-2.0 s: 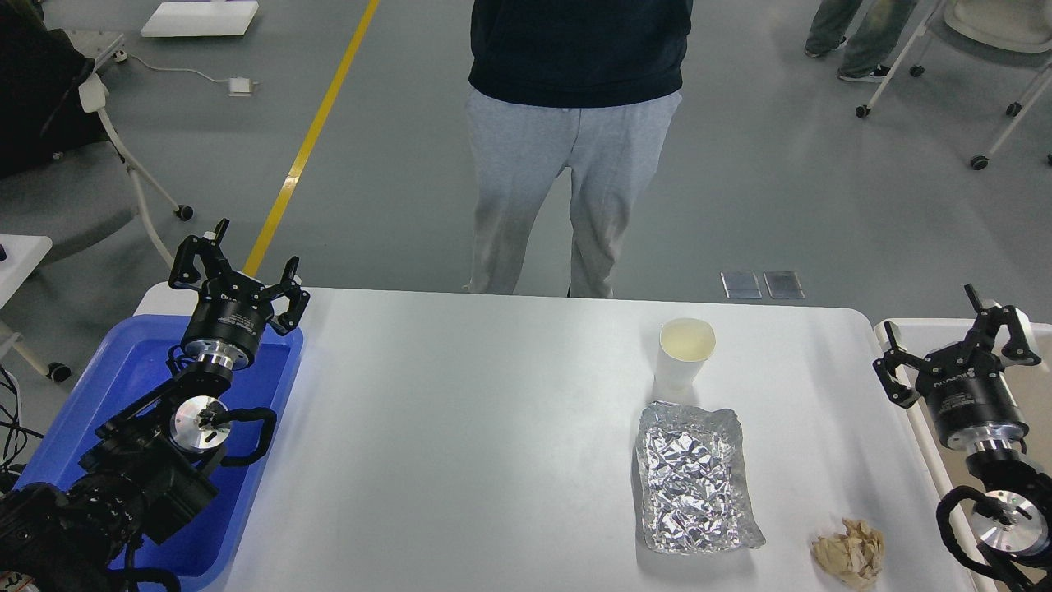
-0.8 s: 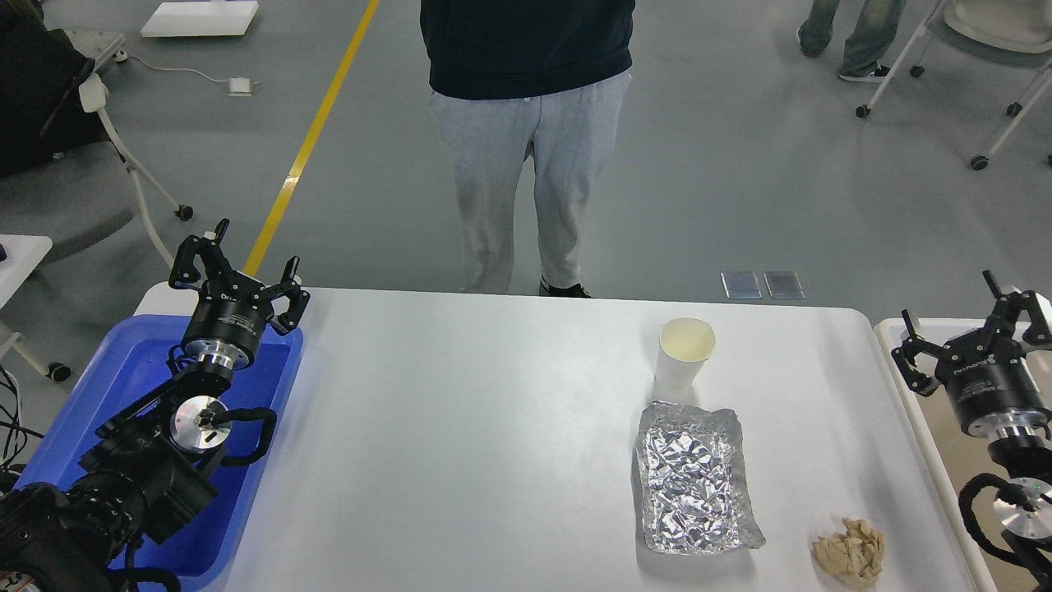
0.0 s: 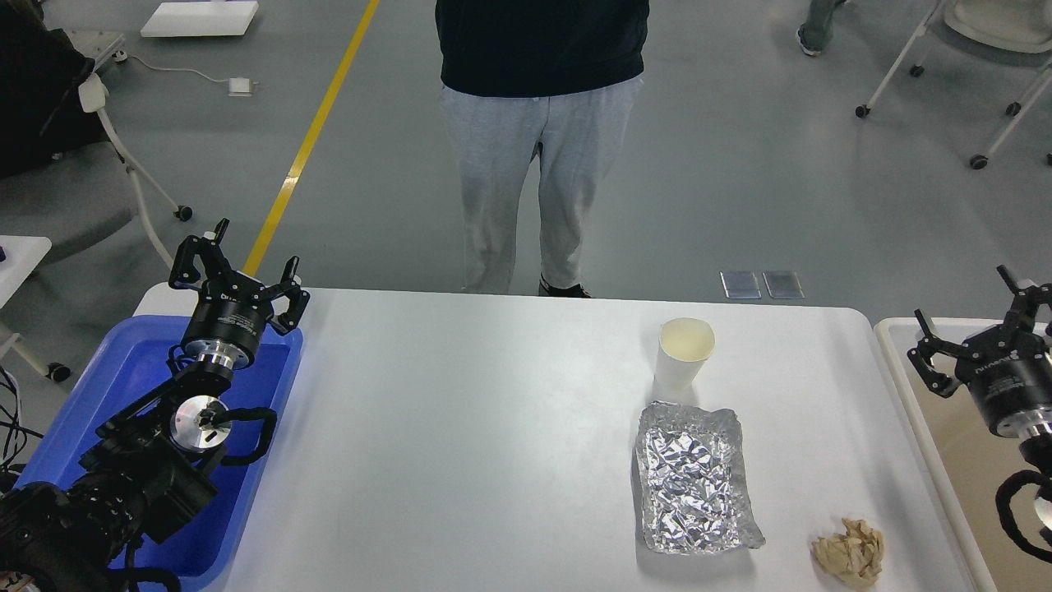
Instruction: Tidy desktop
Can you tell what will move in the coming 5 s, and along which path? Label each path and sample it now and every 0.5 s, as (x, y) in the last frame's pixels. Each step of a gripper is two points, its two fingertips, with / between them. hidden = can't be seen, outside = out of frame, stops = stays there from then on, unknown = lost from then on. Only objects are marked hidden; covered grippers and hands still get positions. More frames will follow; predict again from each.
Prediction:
white paper cup: (682, 359) (682, 359) (682, 359) (682, 359) (682, 359) (682, 359) (684, 357) (687, 351) (712, 304) (762, 221) (810, 188)
robot's right gripper: (1013, 267)/(936, 308) (941, 227)/(897, 289) (790, 236)/(802, 291) (712, 302)/(757, 335) (681, 306)/(732, 329) (670, 317)/(717, 331) (702, 336)/(702, 336) (703, 333)/(703, 333) (724, 284)/(724, 284) (777, 195)/(777, 195) (824, 156)/(824, 156)

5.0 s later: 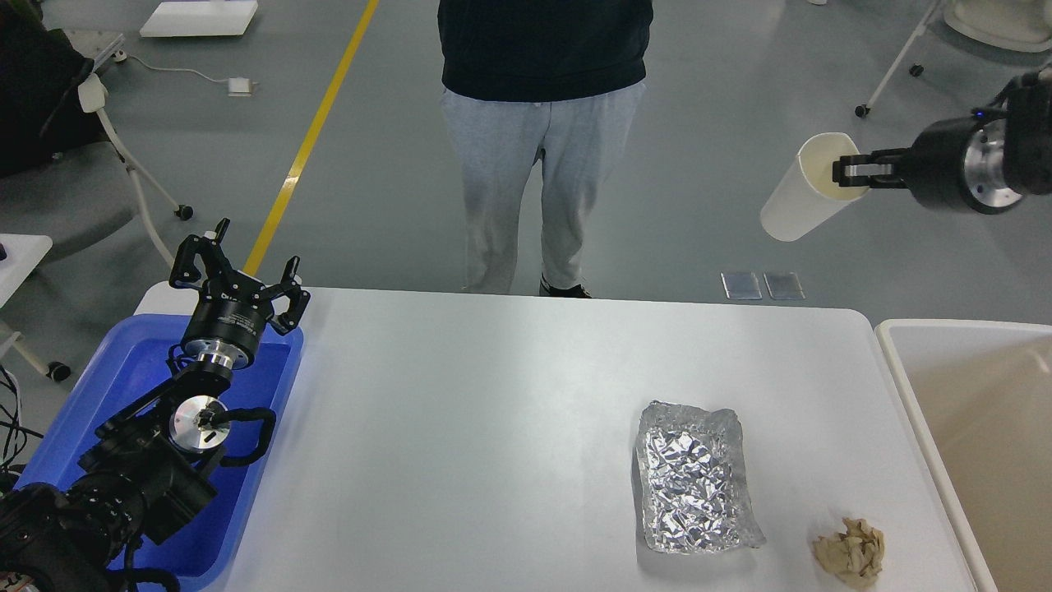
white paper cup: (814, 186) (961, 220) (1011, 295) (1049, 369) (1049, 434) hidden (1029, 503) hidden hidden hidden hidden
robot's right gripper: (832, 154)/(832, 154) (1003, 199)/(1003, 199) outside outside outside outside outside outside outside (981, 254)/(930, 307) (920, 236)/(860, 282)

